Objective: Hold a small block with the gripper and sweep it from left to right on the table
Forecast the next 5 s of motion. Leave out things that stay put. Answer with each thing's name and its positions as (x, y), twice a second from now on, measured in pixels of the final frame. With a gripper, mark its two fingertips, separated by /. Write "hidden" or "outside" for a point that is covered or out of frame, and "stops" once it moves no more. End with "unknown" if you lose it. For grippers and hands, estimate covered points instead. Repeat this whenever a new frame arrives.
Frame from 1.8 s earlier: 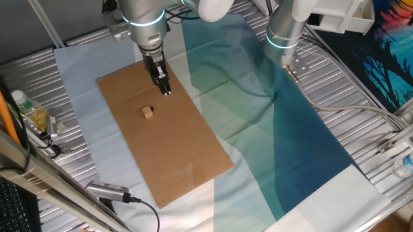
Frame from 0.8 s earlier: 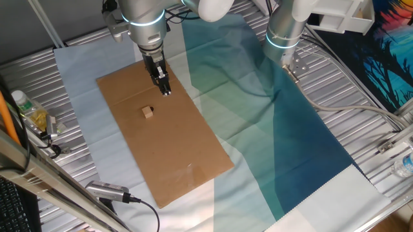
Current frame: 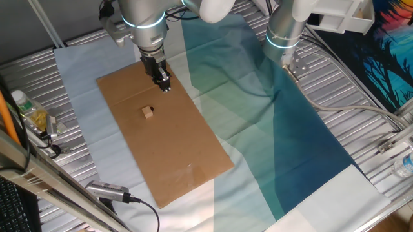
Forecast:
gripper: (165, 93)/(154, 81) (161, 88)/(158, 86) stops

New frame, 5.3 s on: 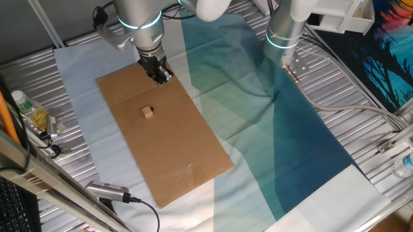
gripper: (159, 85)/(159, 85) (159, 86)/(159, 86) (159, 86)/(159, 86) (160, 82)/(160, 82) (157, 83)/(157, 83) (145, 89)/(145, 89) (144, 92)/(143, 92) (146, 96)/(140, 93) (150, 100)/(136, 90) stops

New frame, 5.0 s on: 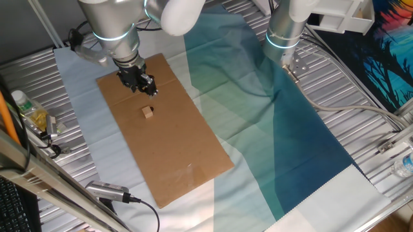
gripper: (150, 98)/(136, 93) (151, 98)/(135, 96) (151, 101)/(135, 101) (152, 105)/(137, 105) (153, 106)/(137, 107) (154, 108)/(138, 109) (155, 111)/(140, 112) stops

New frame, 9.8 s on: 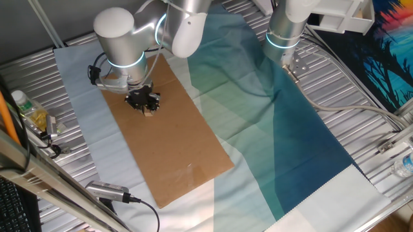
small wooden block: (148, 111) (148, 111) (149, 111) (150, 111) (151, 113) (154, 117) (158, 123) (162, 129) (167, 134) (168, 136) (171, 138)
gripper: (152, 115)/(145, 114) (152, 114)/(145, 113) (152, 114)/(146, 113) (153, 114)/(146, 113) (154, 116)/(147, 114) (156, 119)/(150, 117) (160, 124)/(154, 122) (164, 131)/(158, 128) (169, 138)/(163, 135) (171, 140)/(165, 136) (172, 142)/(167, 138)

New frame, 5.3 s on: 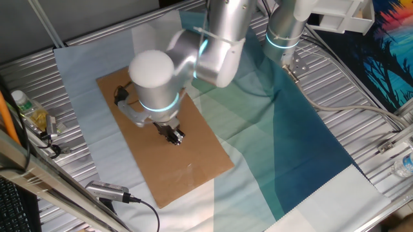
gripper: (174, 143)/(169, 139) (174, 144)/(169, 139) (175, 145)/(170, 140) (175, 145)/(170, 140) (176, 144)/(170, 140) (177, 145)/(169, 139) (177, 145)/(169, 139) (179, 140)/(171, 134) (178, 129)/(173, 125) (174, 116)/(173, 115) (173, 112)/(173, 112)

